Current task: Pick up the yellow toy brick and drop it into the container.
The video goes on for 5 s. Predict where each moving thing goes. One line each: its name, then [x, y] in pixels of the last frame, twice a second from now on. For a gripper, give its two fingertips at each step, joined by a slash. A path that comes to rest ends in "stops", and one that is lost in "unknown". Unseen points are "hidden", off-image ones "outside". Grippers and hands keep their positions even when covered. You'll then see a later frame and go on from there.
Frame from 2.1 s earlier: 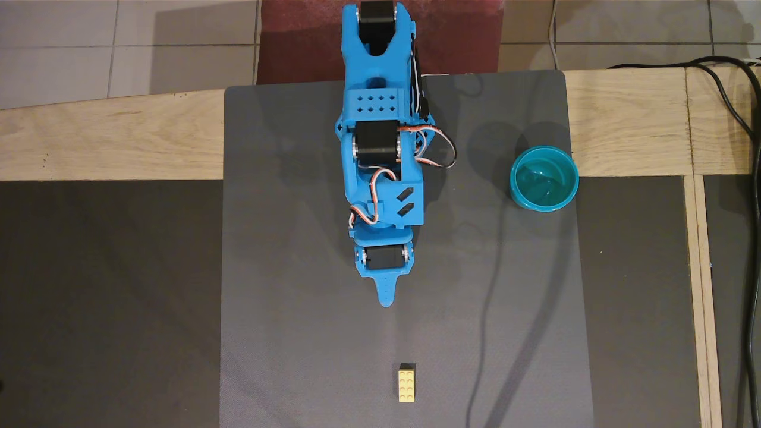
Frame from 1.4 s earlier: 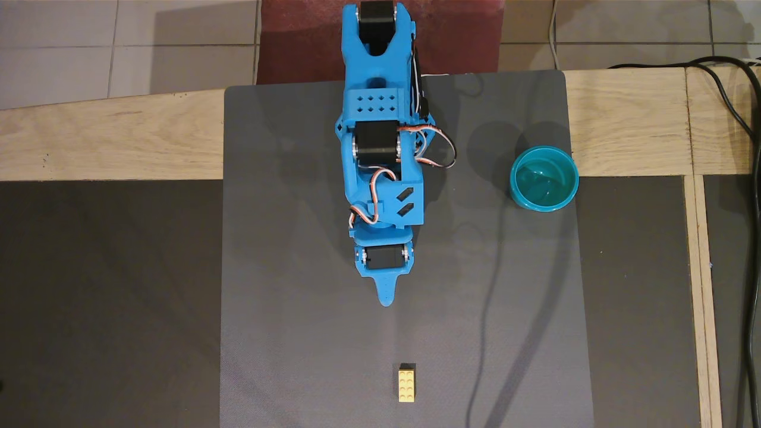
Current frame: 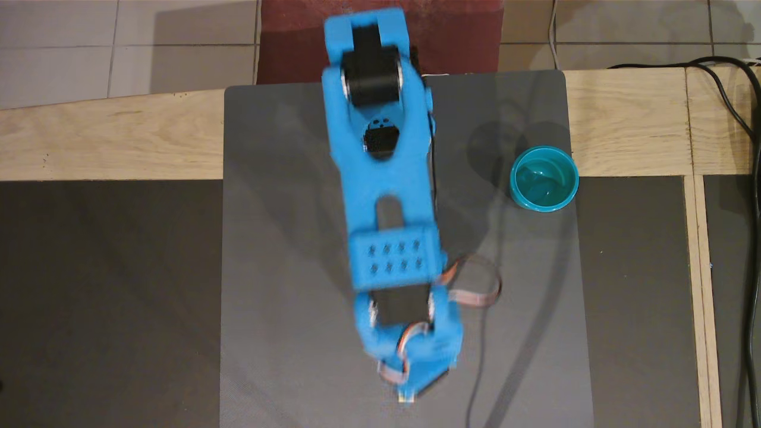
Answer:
yellow toy brick: [407, 385] [407, 385] hidden hidden hidden hidden hidden hidden hidden hidden [545, 264]
blue robot gripper: [405, 355]/[398, 351] [386, 388]/[369, 362] [435, 385]/[404, 366] [440, 374]/[401, 367] [439, 372]/[392, 367] [423, 381]/[371, 373] [422, 380]/[373, 374] [416, 379]/[385, 377] [464, 339]/[437, 339] [512, 299]/[490, 300] [553, 252]/[534, 256]

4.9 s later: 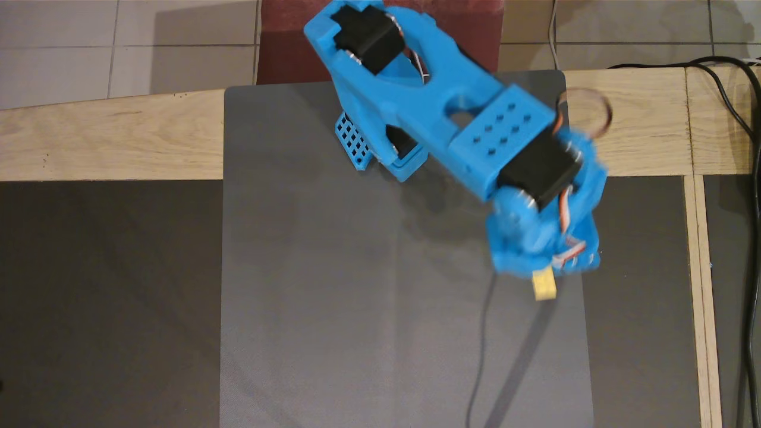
yellow toy brick: [542, 278] [554, 205] [564, 147] [562, 165] [554, 171] [542, 180] hidden hidden [534, 185] stops
blue robot gripper: [551, 266]/[531, 270] [561, 194]/[543, 201] [570, 138]/[552, 146] [568, 156]/[550, 164] [563, 158]/[544, 166] [569, 165]/[542, 176] [557, 216]/[533, 222] [468, 265]/[455, 264] [380, 314]/[378, 307] [360, 326]/[361, 317] [379, 313]/[379, 305]

